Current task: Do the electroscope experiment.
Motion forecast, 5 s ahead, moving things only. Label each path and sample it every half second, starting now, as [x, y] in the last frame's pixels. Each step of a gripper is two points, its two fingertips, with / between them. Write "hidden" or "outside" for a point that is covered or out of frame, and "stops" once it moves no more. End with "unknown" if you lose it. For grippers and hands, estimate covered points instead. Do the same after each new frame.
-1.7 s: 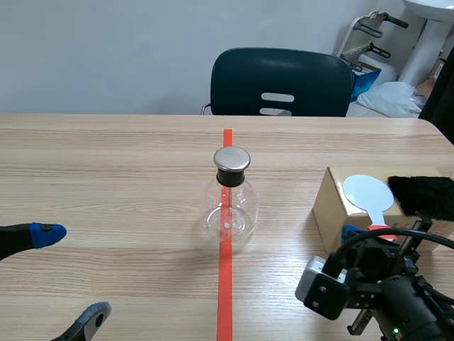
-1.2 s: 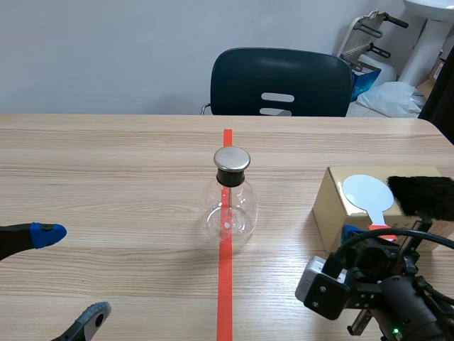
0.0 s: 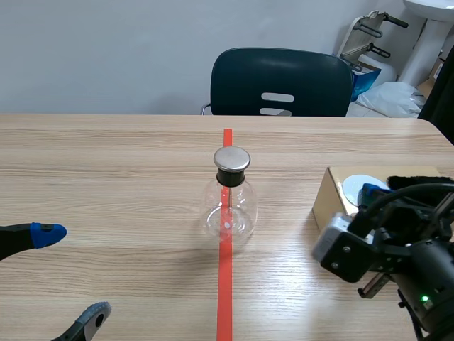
robot's right gripper: [367, 189]/[367, 188] [425, 117]/[425, 116] [424, 111]/[424, 110] [391, 134]/[392, 134] [339, 216]/[350, 197] [341, 305]/[367, 244] [370, 274]/[402, 216] [362, 264]/[389, 208] [359, 263]/[383, 207] [366, 253]/[388, 206] [378, 232]/[384, 222]

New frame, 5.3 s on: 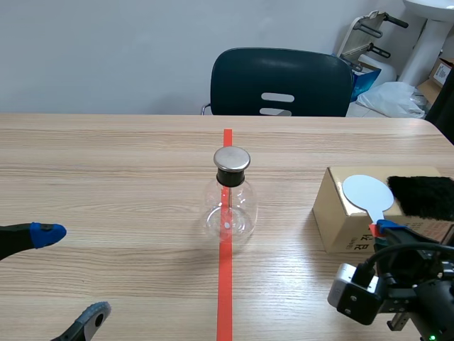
white paddle with red-taped handle: [371, 202] [382, 175] [436, 80] [444, 54] [438, 43] [372, 91] [317, 126] [277, 142] [251, 157] [243, 164] [241, 165]
robot's left gripper: [59, 237]/[99, 302] [59, 237]/[99, 302] [64, 245]/[92, 290] [89, 232]/[89, 232] [165, 214]/[165, 214] [181, 213]/[181, 213] stops
robot's right gripper: [380, 227]/[381, 225] [396, 196]/[397, 195] outside outside outside [388, 133]/[389, 132] [328, 156]/[328, 155] [294, 169]/[295, 168] [276, 183]/[277, 182] [270, 188]/[270, 187] [269, 188]/[270, 187]

